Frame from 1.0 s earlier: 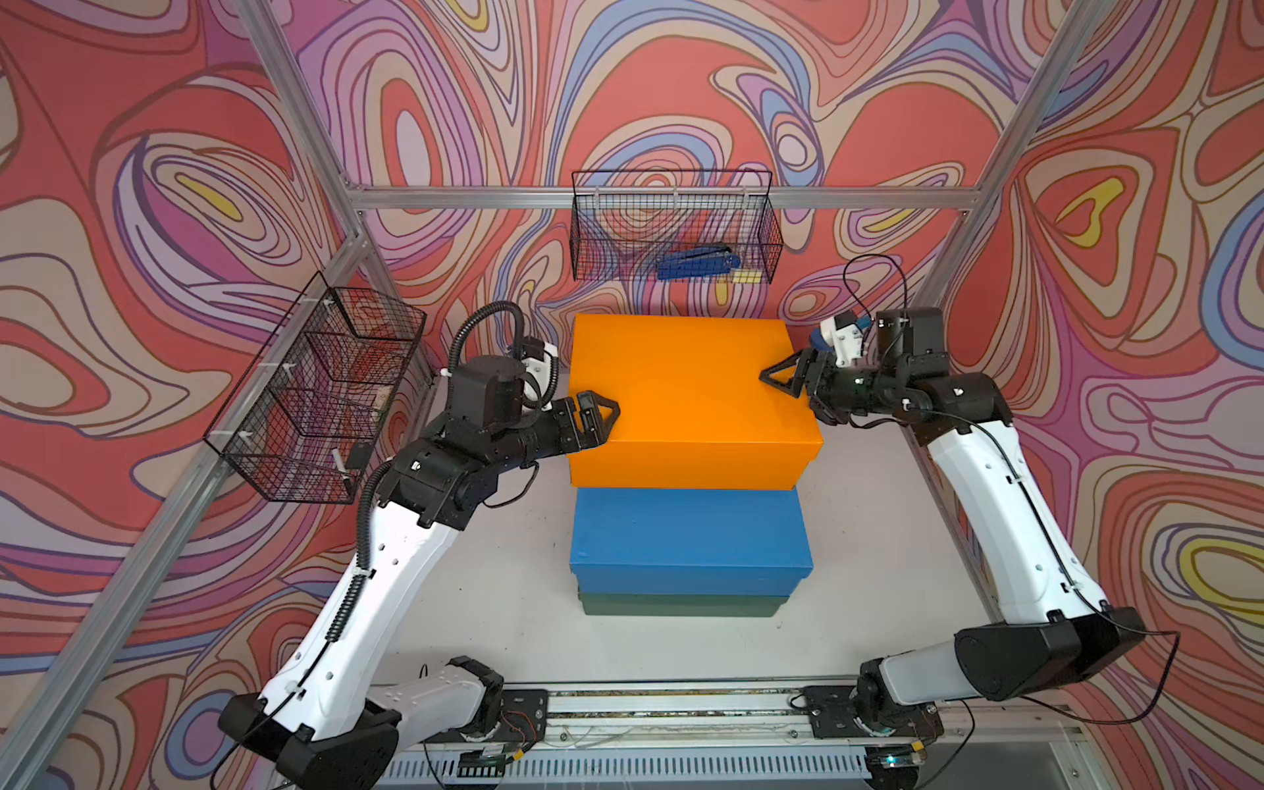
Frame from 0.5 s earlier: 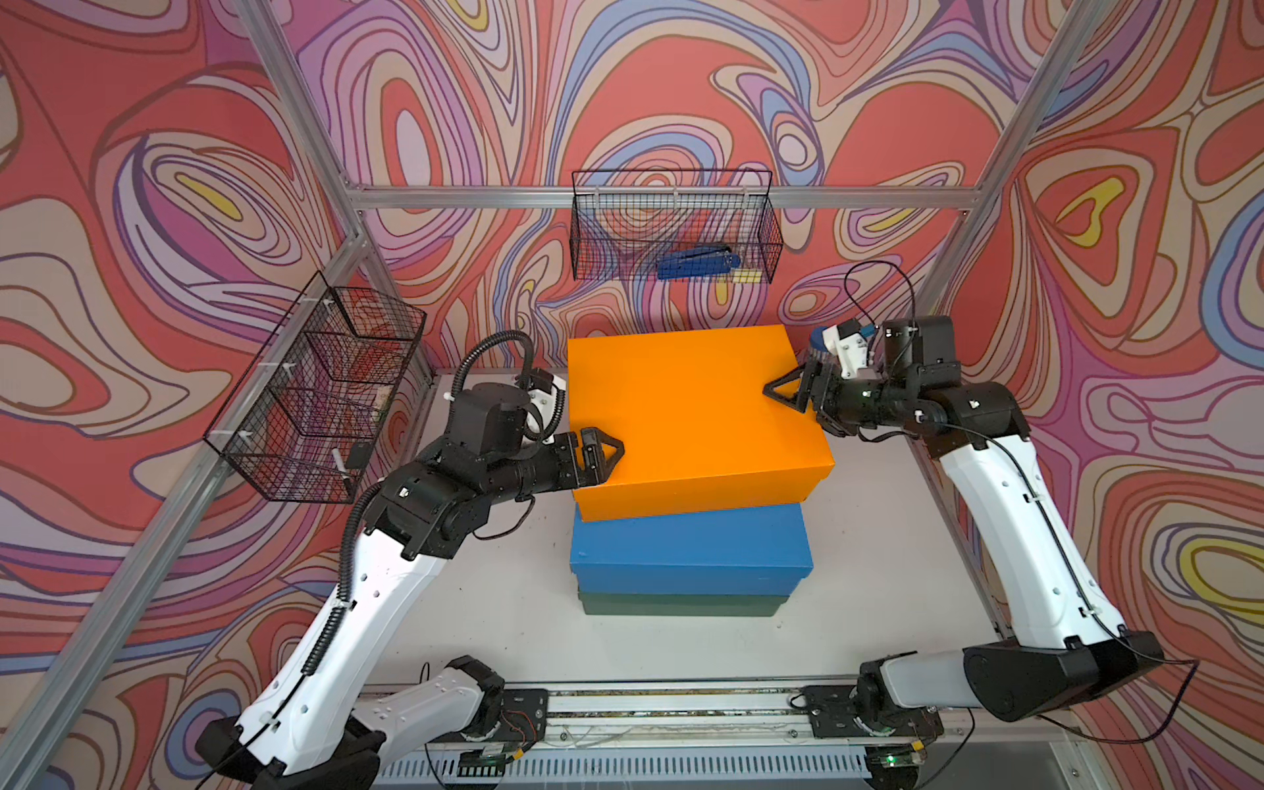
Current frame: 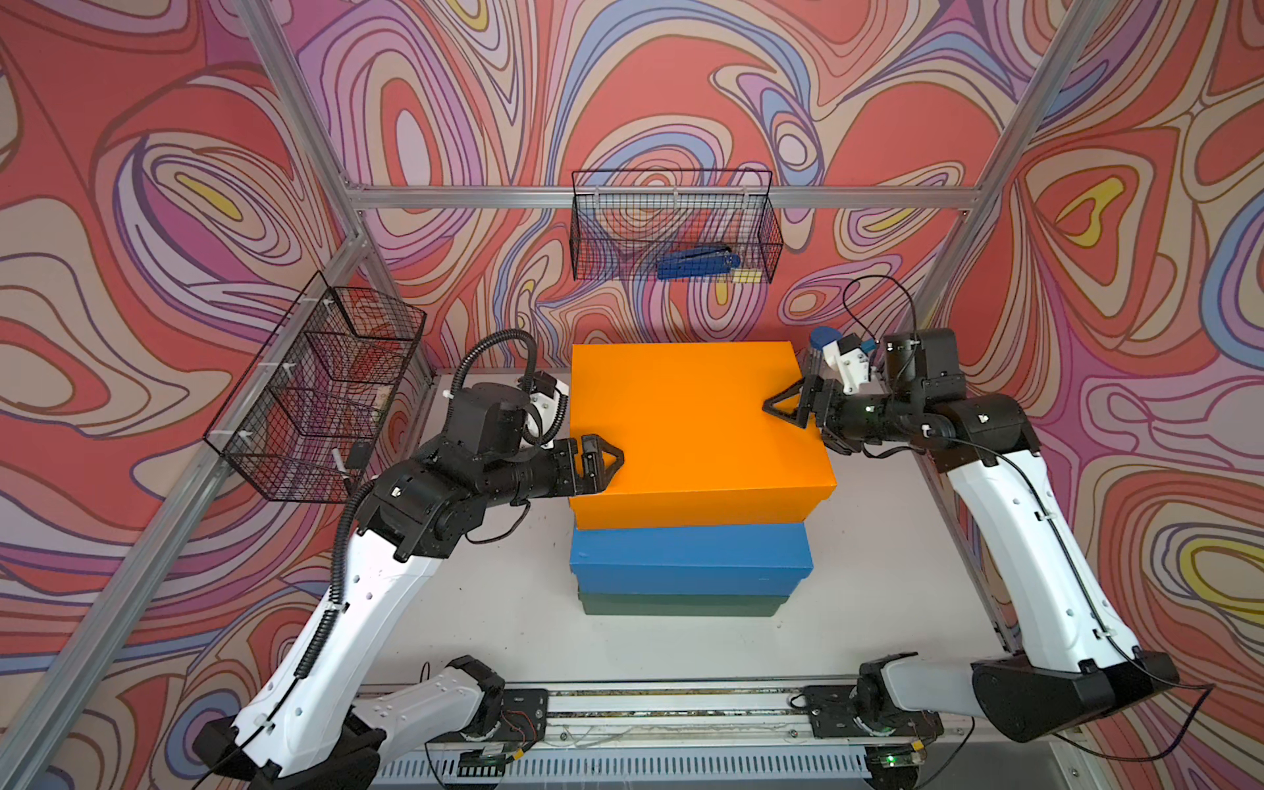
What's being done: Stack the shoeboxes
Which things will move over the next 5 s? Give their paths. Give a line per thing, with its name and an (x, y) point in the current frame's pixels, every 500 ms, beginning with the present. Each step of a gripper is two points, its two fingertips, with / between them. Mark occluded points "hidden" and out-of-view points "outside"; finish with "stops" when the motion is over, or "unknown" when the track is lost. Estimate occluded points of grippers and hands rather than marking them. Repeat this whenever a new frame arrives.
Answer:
orange shoebox: (691, 436) (692, 441) (687, 444) (685, 444) (685, 442) (692, 452) (695, 464) stops
robot's left gripper: (580, 463)/(624, 458) (575, 458)/(622, 455) (563, 454)/(615, 452) (557, 441)/(606, 440) (568, 443)/(609, 440) (573, 455)/(611, 450) (572, 460)/(611, 455) (572, 461)/(611, 457) (572, 462)/(612, 458) (555, 450)/(607, 446) (511, 421)/(564, 409)
robot's right gripper: (764, 406)/(793, 427) (762, 420)/(799, 442) (766, 411)/(805, 431) (763, 406)/(800, 425) (764, 404)/(795, 422) (778, 409)/(806, 428) (783, 427)/(811, 446) (783, 430)/(810, 449) (781, 432)/(811, 453) (774, 423)/(812, 447) (830, 376)/(868, 406)

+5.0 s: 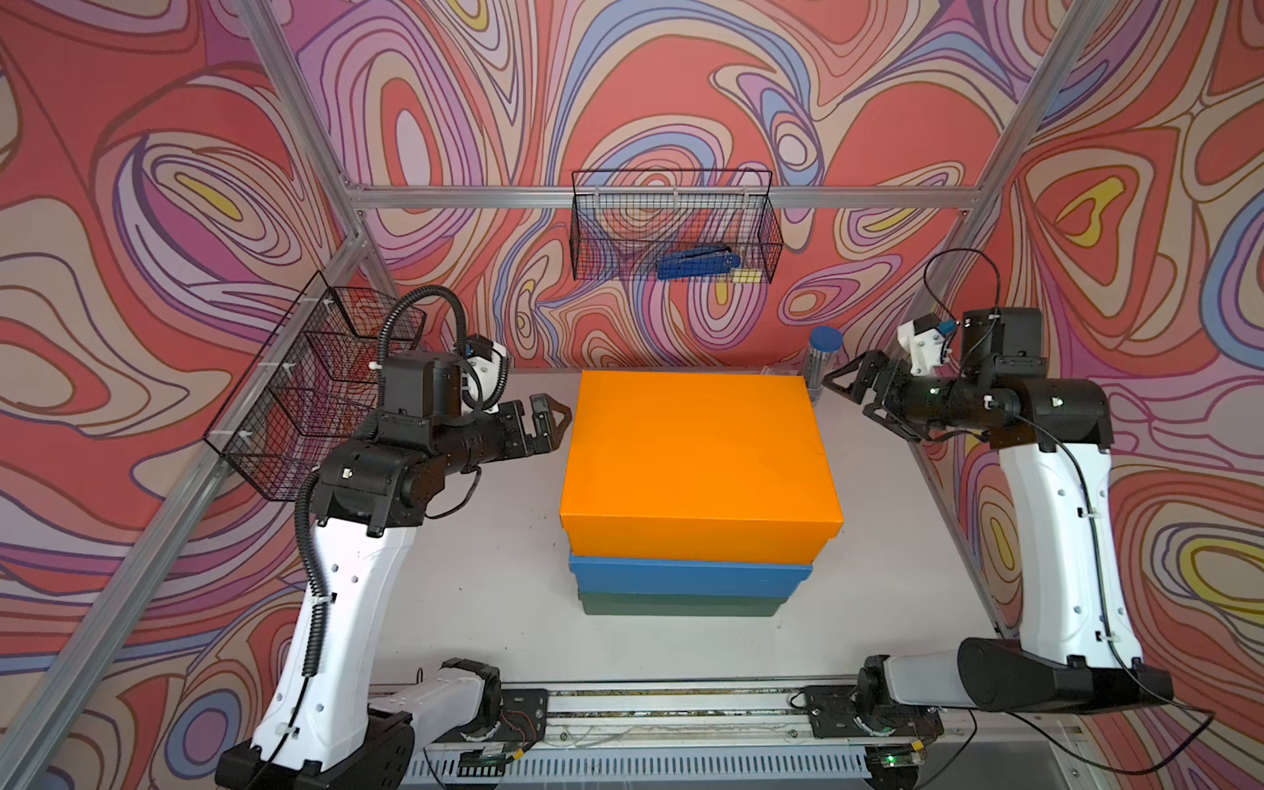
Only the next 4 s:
robot's left gripper: (516, 424)/(569, 413) (474, 456)/(528, 446) (484, 508)/(532, 502) (491, 483)/(539, 481) stops
robot's right gripper: (826, 380)/(865, 409) (842, 435)/(885, 459) (827, 477)/(872, 492) (799, 456)/(845, 461) stops

